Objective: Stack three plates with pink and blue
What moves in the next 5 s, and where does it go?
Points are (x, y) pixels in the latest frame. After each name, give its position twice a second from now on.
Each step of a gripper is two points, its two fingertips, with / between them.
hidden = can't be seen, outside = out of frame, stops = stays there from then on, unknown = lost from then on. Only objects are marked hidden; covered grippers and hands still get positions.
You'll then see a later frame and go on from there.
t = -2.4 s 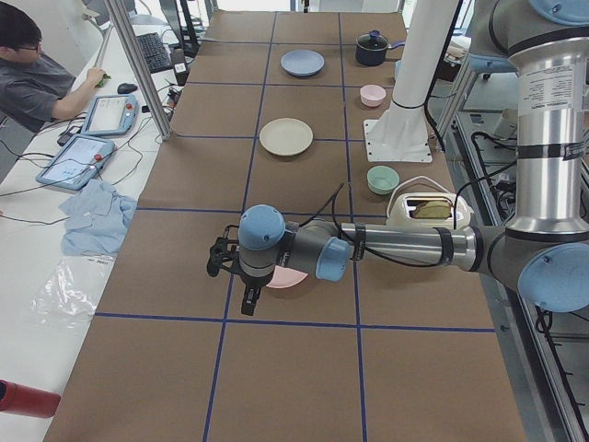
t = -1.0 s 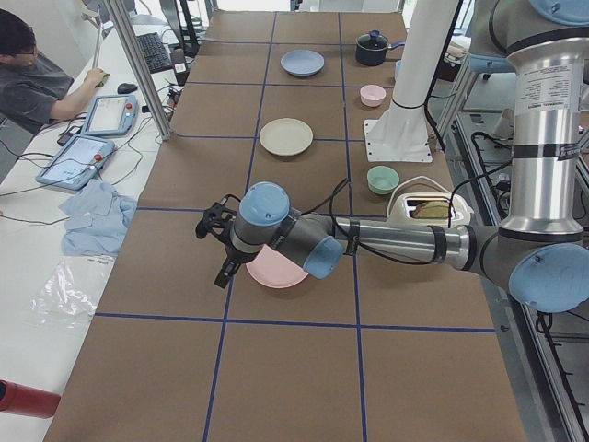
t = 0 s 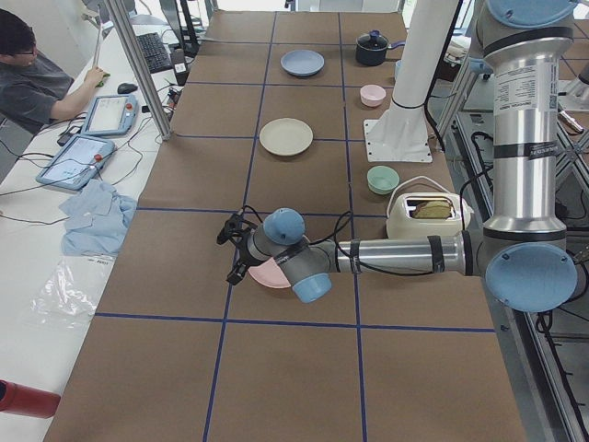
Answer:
pink plate: (278, 257) (278, 257) (278, 257) (281, 257) (285, 256) (288, 252) (294, 236) (286, 185) (279, 137) (282, 136) (285, 135)
robot's left gripper: (231, 276)/(246, 252) (261, 293)/(272, 267) (272, 294)/(282, 271) (275, 292)/(280, 278) (276, 288)/(277, 284) (275, 285)/(276, 284) (280, 263)/(280, 262) (266, 206)/(267, 204) (266, 152)/(267, 151) (278, 146)/(278, 145) (282, 149)/(282, 148)

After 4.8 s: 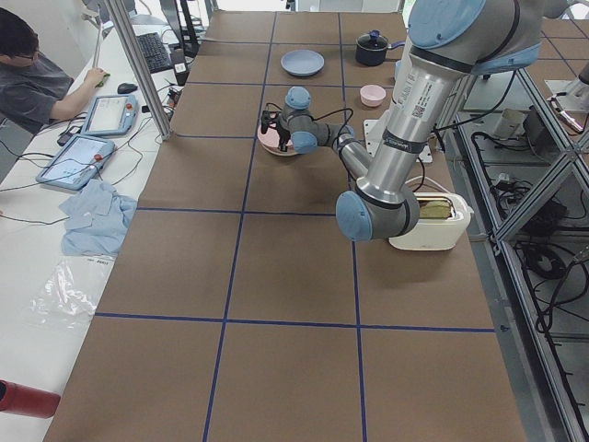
blue plate: (302, 63) (302, 63) (302, 63) (302, 63) (302, 63) (302, 63) (302, 63) (299, 65) (290, 73) (281, 80) (276, 92)
robot's left gripper: (280, 149)/(280, 148) (283, 149)/(283, 148) (282, 151)/(282, 144) (276, 152)/(282, 133) (251, 175)/(266, 158) (236, 201)/(255, 185) stops
robot's right gripper: (287, 9)/(281, 1) (287, 9)/(281, 1) (287, 9)/(281, 2) (287, 19)/(284, 12) (298, 39)/(296, 33) (300, 51)/(300, 46) (303, 53)/(303, 49) (303, 54)/(303, 52) (299, 54)/(299, 54) (283, 58)/(283, 58) (276, 81)/(276, 81)

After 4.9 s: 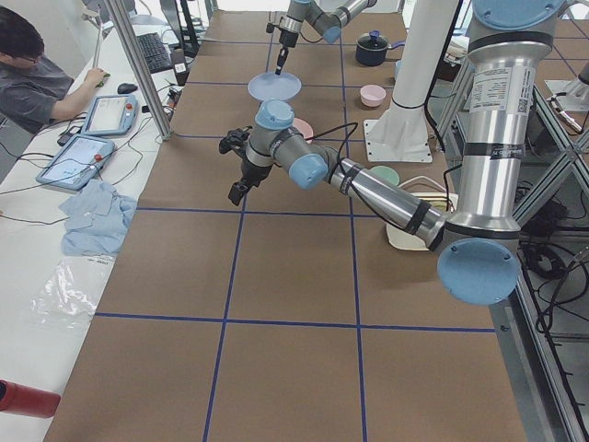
blue plate: (274, 87) (283, 112) (287, 127) (286, 132) stops
robot's left gripper: (235, 203)/(254, 186) (235, 202)/(254, 185) (235, 202)/(254, 185) (235, 204)/(254, 187) (237, 211)/(254, 193) (235, 226)/(252, 207) (225, 261)/(241, 239) (227, 323)/(245, 293) (253, 354)/(264, 318) (264, 354)/(274, 317) (262, 351)/(272, 315)
robot's right gripper: (275, 74)/(276, 74) (286, 102)/(286, 102) (287, 111)/(287, 111) (286, 112)/(287, 107) (278, 83)/(280, 74) (265, 33)/(263, 23) (280, 3)/outside (302, 6)/outside (308, 9)/(304, 1) stops

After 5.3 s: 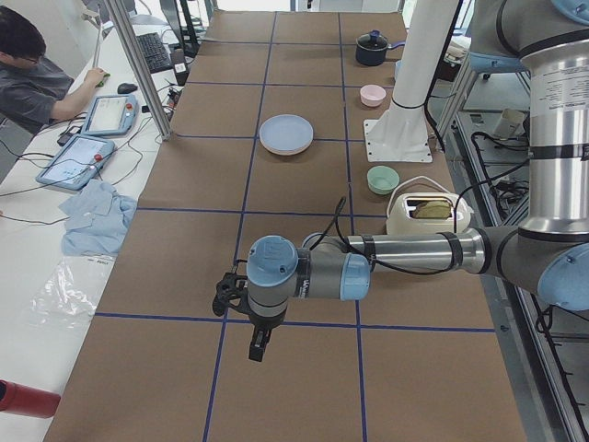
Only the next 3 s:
robot's left gripper: (259, 352)/(270, 316) (260, 352)/(270, 316) (261, 345)/(269, 310) (260, 343)/(269, 309) stops

